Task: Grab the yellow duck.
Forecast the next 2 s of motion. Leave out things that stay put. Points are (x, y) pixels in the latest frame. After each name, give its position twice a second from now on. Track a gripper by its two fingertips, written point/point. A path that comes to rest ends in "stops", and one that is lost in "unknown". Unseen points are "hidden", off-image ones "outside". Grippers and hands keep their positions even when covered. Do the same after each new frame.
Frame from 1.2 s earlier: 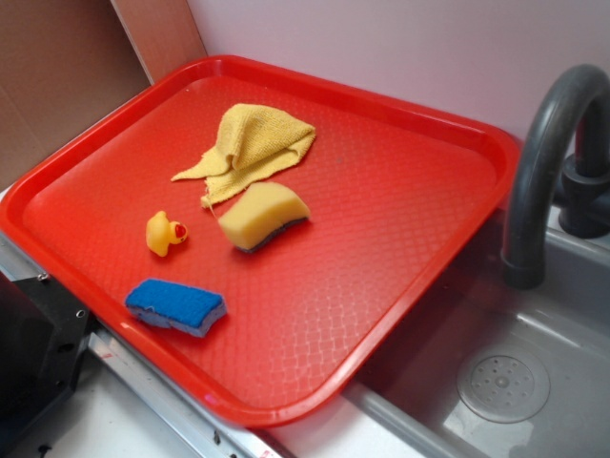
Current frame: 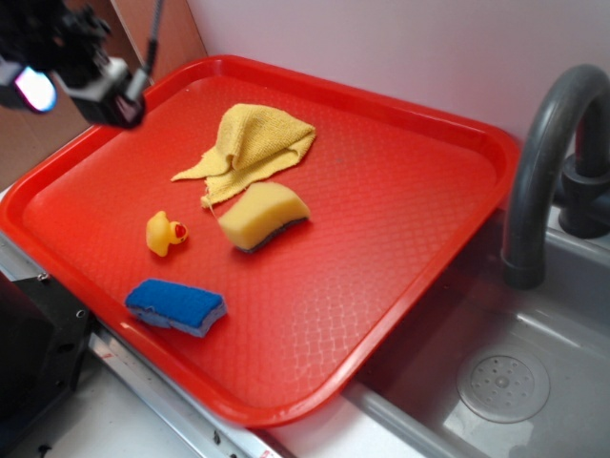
yellow rubber duck: (165, 234) (165, 234) (161, 234) (153, 235) (144, 237)
yellow sponge: (264, 217) (264, 217) (262, 215) (258, 213) (254, 210)
robot's right gripper: (51, 98)/(124, 106) (118, 173)/(182, 189) (137, 217)/(195, 238) (159, 226)/(204, 242) (151, 219)/(190, 231)

